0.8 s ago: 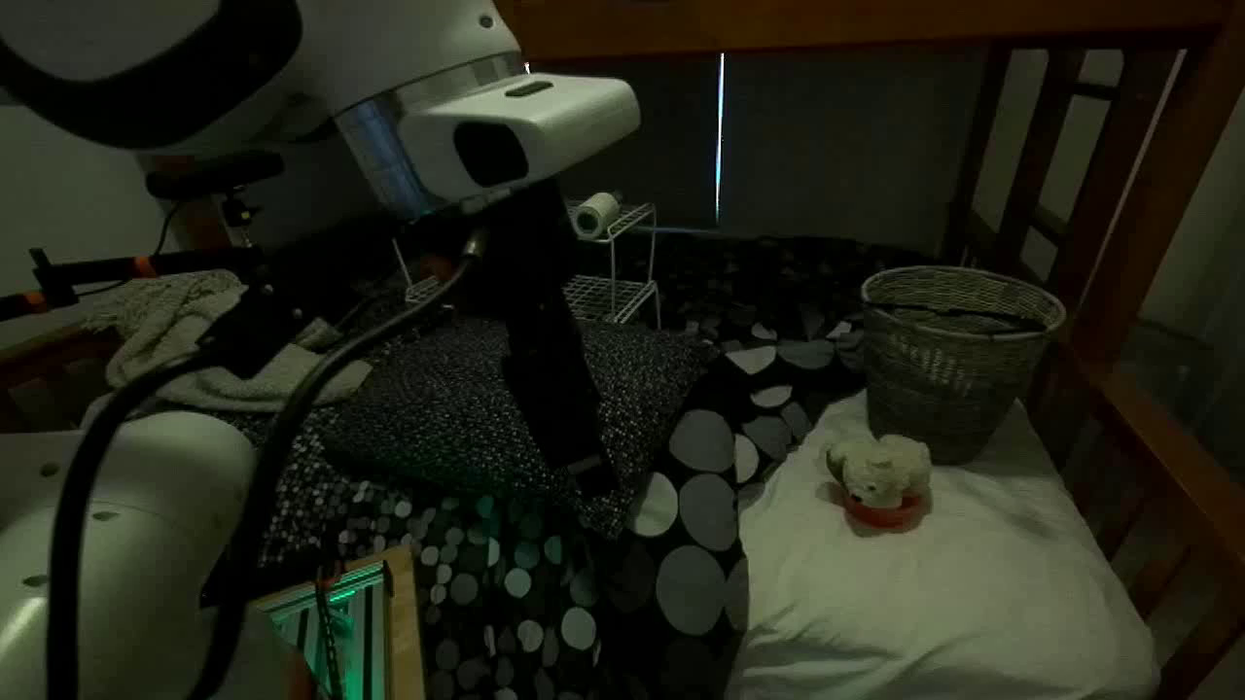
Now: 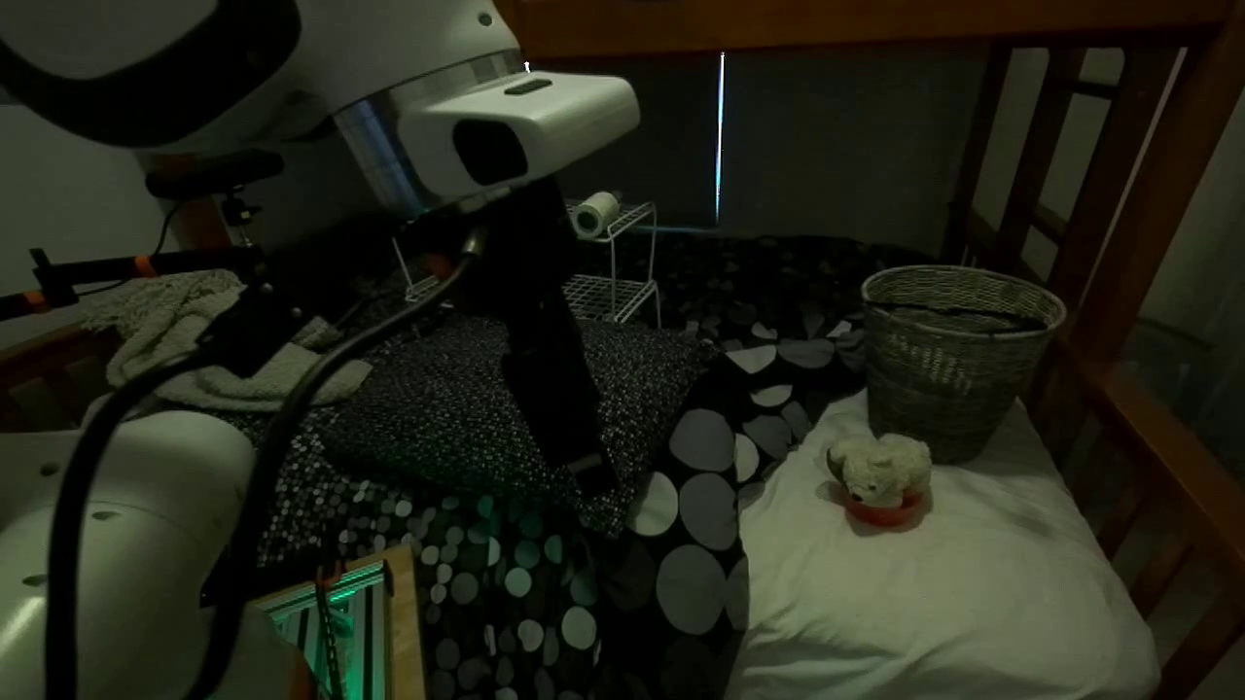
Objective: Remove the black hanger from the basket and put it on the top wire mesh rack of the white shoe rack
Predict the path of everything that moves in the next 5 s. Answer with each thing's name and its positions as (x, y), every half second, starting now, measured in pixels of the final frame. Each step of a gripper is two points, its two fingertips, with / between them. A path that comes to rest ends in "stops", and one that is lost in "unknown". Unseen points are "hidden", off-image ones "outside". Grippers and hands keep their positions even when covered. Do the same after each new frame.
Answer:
black hanger: (959, 323) (959, 323) (959, 323) (959, 323) (959, 323) (959, 323) (959, 323) (957, 323) (945, 325) (912, 254) (878, 183)
gripper: (609, 489)/(592, 412) (781, 428)/(731, 359) (907, 323)/(855, 261) (952, 309)/(921, 243) (958, 306)/(929, 240) (963, 331)/(947, 266) (1013, 350)/(1007, 287) (1022, 342)/(1021, 306) (1034, 334)/(1034, 328) (1131, 228)/(1131, 222) (1106, 91)/(1104, 84)

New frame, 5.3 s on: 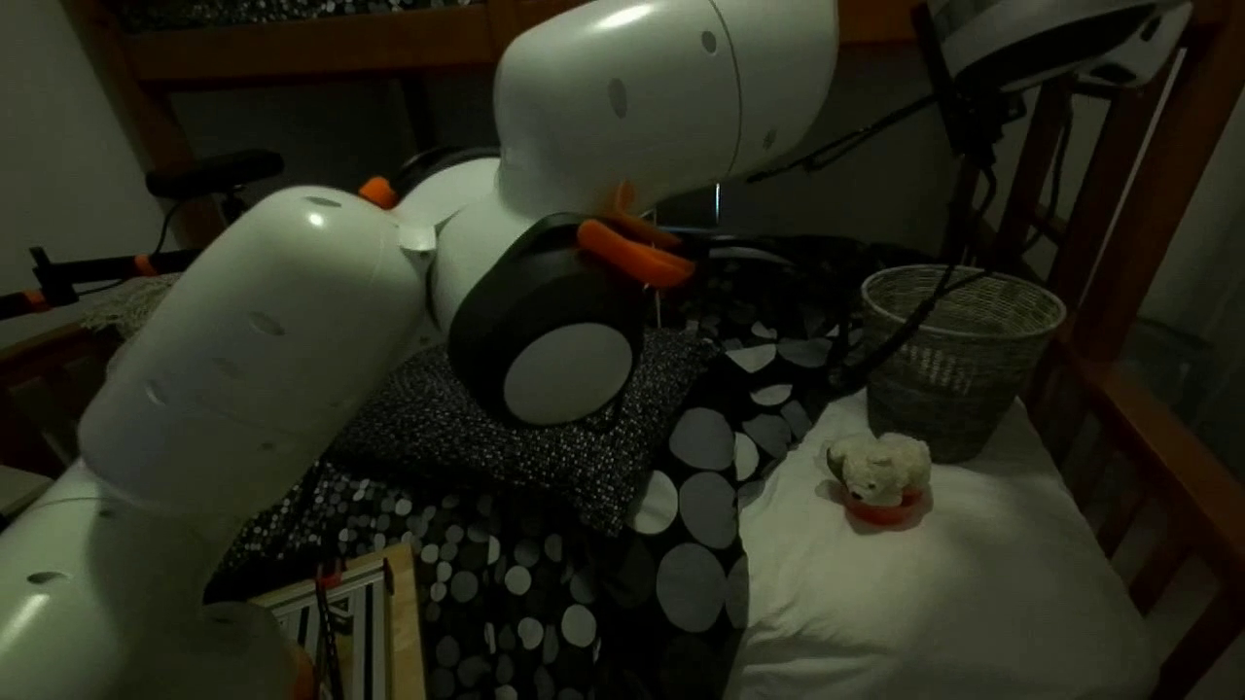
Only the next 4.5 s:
black hanger: (856, 136) (793, 144) (731, 143) (664, 136) (604, 131) (584, 135) (592, 145) (581, 168) (558, 198) (520, 213)
gripper: (953, 100)/(952, 95) (865, 127)/(863, 123) (832, 106)/(830, 101) (748, 125)/(746, 122) (678, 128)/(678, 124) (670, 125)/(670, 121) (683, 145)/(682, 141) (645, 172)/(644, 168) (628, 196)/(626, 186) (683, 180)/(669, 143)

